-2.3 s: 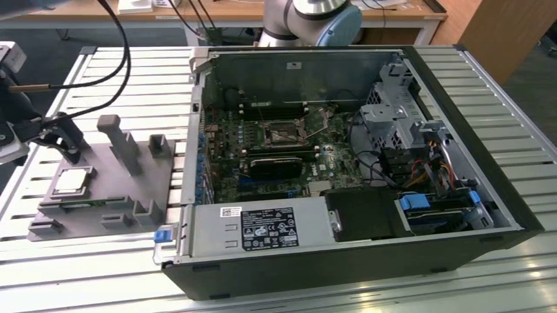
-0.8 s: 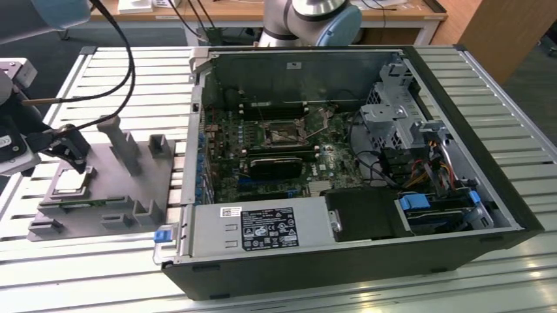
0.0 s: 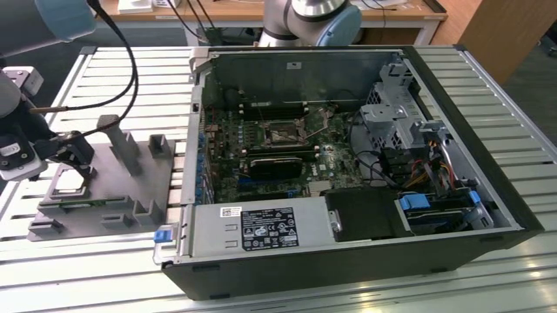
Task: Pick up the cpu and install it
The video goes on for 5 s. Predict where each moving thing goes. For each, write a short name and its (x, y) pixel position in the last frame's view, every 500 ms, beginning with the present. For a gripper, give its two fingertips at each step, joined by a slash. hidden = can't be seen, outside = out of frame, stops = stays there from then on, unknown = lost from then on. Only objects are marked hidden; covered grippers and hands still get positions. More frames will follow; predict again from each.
gripper: (93, 193)/(48, 197) (95, 195)/(51, 199) (96, 194)/(53, 198) (98, 196)/(55, 199) (97, 196)/(59, 200) (95, 197)/(61, 200) (93, 197)/(64, 200) stops

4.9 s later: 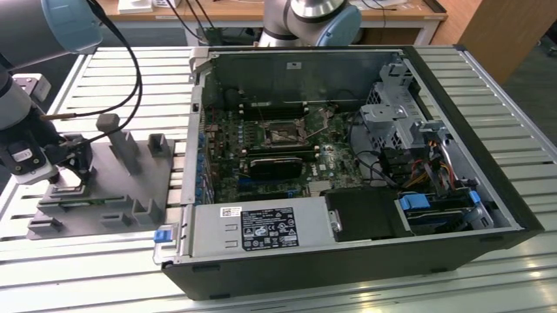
silver square CPU: (70, 180) (70, 180) (70, 180) (70, 180) (68, 178) (64, 175) (58, 170) (56, 169) (54, 167) (51, 164) (49, 162)
gripper: (92, 196)/(66, 198) (93, 196)/(64, 198) (92, 196)/(63, 198) (91, 196)/(66, 199) (89, 195)/(65, 197) (86, 191)/(61, 193) (82, 187)/(57, 190) (81, 186)/(55, 188) (78, 183)/(52, 186) (76, 181)/(50, 183) (75, 179)/(48, 181)

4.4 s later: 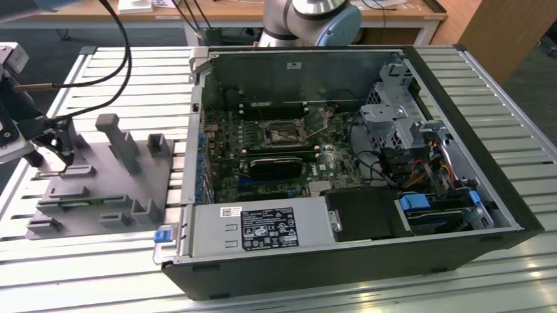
silver square CPU: (51, 164) (50, 162) (48, 161) (46, 159) (45, 157) (44, 156) stops
gripper: (77, 182)/(50, 184) (75, 180)/(48, 182) (73, 178)/(46, 180) (72, 176)/(45, 179) (71, 175)/(44, 177) stops

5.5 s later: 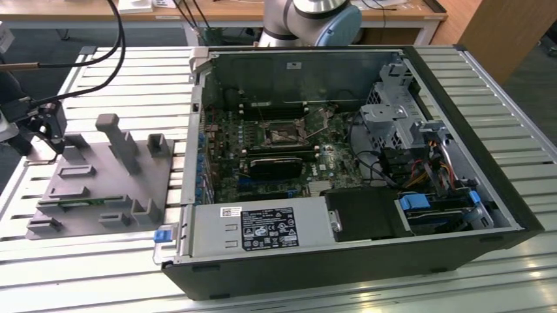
silver square CPU: (41, 153) (40, 152) (39, 151) (38, 151) (38, 150) (37, 149) (36, 148) stops

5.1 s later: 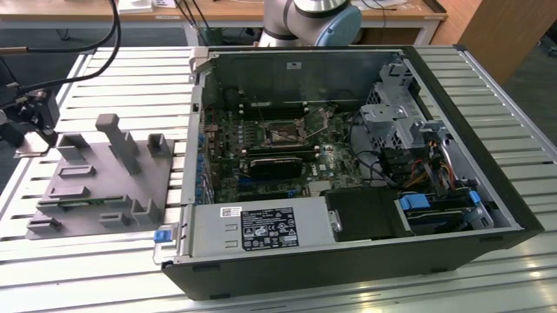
silver square CPU: (33, 144) (32, 144) (31, 143) (30, 142) (28, 140) (24, 136) (21, 133) (18, 131) (16, 129) (14, 127) (12, 125)
gripper: (61, 165)/(32, 167) (61, 164)/(31, 166) (60, 163)/(31, 166) (59, 163)/(30, 165) (57, 161)/(28, 163) (54, 157)/(24, 159) (52, 155)/(21, 157) (50, 153)/(19, 155) (48, 151)/(17, 153) (46, 149)/(15, 151) (45, 147)/(13, 150)

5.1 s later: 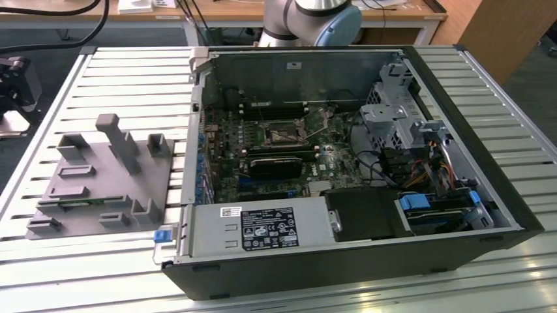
silver square CPU: (11, 124) (10, 122) (8, 120) (6, 118) (3, 114) (2, 110) (2, 105) (0, 100) hidden hidden hidden
gripper: (44, 147)/(13, 149) (43, 145)/(11, 147) (41, 144)/(9, 146) (40, 142)/(7, 144) (37, 139)/(4, 141) (34, 136)/(1, 138) (29, 131)/outside (24, 125)/outside (18, 120)/outside (13, 113)/outside (11, 109)/outside

